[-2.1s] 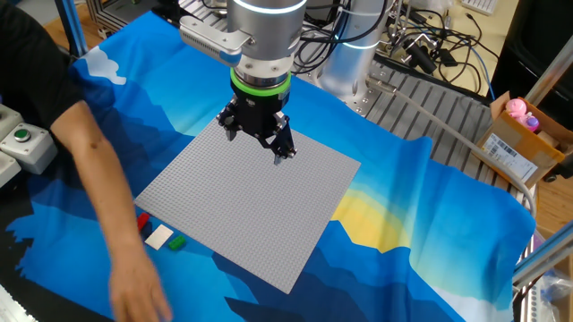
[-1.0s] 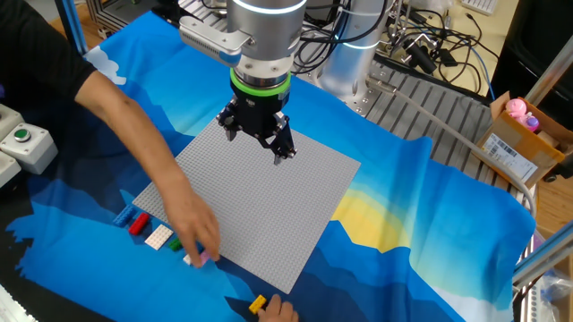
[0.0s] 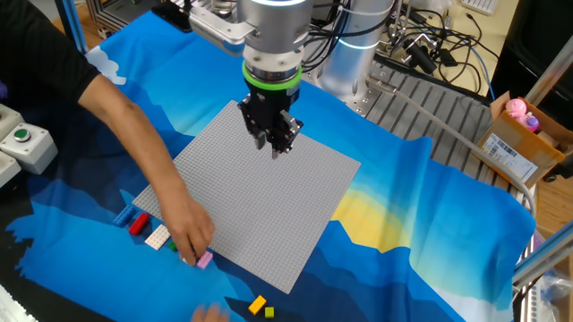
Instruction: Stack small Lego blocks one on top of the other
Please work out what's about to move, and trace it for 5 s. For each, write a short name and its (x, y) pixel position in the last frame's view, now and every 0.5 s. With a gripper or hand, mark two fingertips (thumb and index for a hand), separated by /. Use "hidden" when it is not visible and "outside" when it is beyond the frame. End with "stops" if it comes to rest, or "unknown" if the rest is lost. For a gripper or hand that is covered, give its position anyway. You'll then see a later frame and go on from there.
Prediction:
human hand on the left: (184, 256)/(192, 264) (180, 233)/(189, 239) (175, 204)/(184, 208) outside outside outside outside outside outside outside outside
human hand on the right: (192, 320)/(201, 308) outside outside outside (174, 320)/(187, 304) (184, 320)/(192, 309) outside outside outside outside outside
gripper: (279, 158)/(257, 144) (270, 152)/(269, 152) (270, 151)/(270, 151) (269, 153)/(269, 153) (270, 154)/(270, 154) (272, 152)/(272, 152) (271, 154)/(271, 154) (256, 170)/(256, 170) (218, 188)/(218, 188) (195, 194)/(195, 194) (188, 203)/(188, 203)

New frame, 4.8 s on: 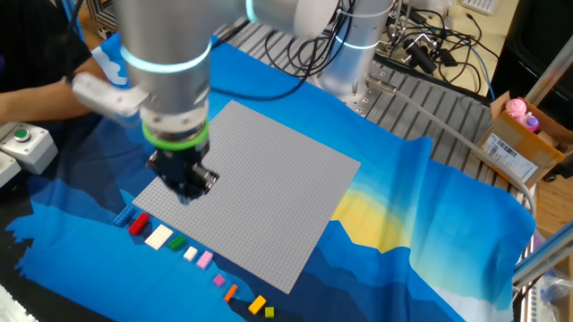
blue Lego brick: (124, 216) (124, 216) (150, 212) (183, 208) (198, 209) (201, 213) stops
gripper: (186, 203)/(186, 203) (193, 205)/(193, 205) (194, 204)/(194, 204) (194, 205)/(194, 205) (194, 204)/(194, 204) (197, 207)/(190, 201) (199, 212)/(184, 200) (210, 208)/(194, 198) stops

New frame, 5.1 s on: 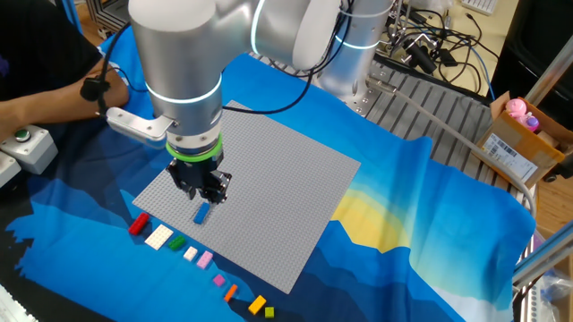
blue Lego brick: (201, 213) (201, 213) (201, 213) (209, 215) (217, 216) (225, 218) stops
human hand on the left: outside outside outside outside outside (225, 197)/(244, 199) (189, 147)/(205, 152) (31, 165)/(36, 177) (0, 174)/(5, 183) (0, 174)/(13, 178) (0, 174)/(13, 178)
gripper: (211, 206)/(195, 198) (211, 205)/(196, 196) (212, 205)/(196, 197) (213, 211)/(196, 205) (210, 217)/(194, 210) (213, 216)/(196, 210) (223, 216)/(207, 209) (233, 220)/(218, 211) (233, 219)/(218, 211) (229, 217)/(223, 214) (238, 213)/(231, 209)

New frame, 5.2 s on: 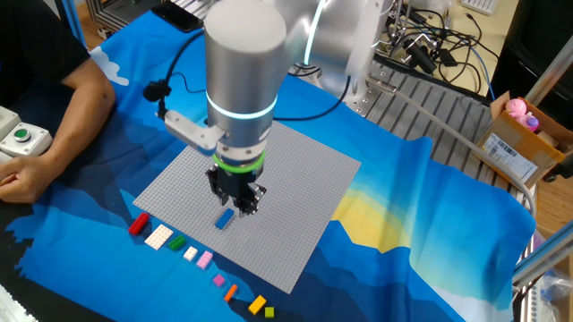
gripper: (240, 214)/(228, 206) (241, 216)/(226, 206) (241, 214)/(226, 206) (237, 220)/(221, 212) (235, 223)/(220, 215) (236, 222)/(220, 214) (231, 221)/(224, 218) (230, 221)/(225, 218) (232, 222)/(227, 219) stops

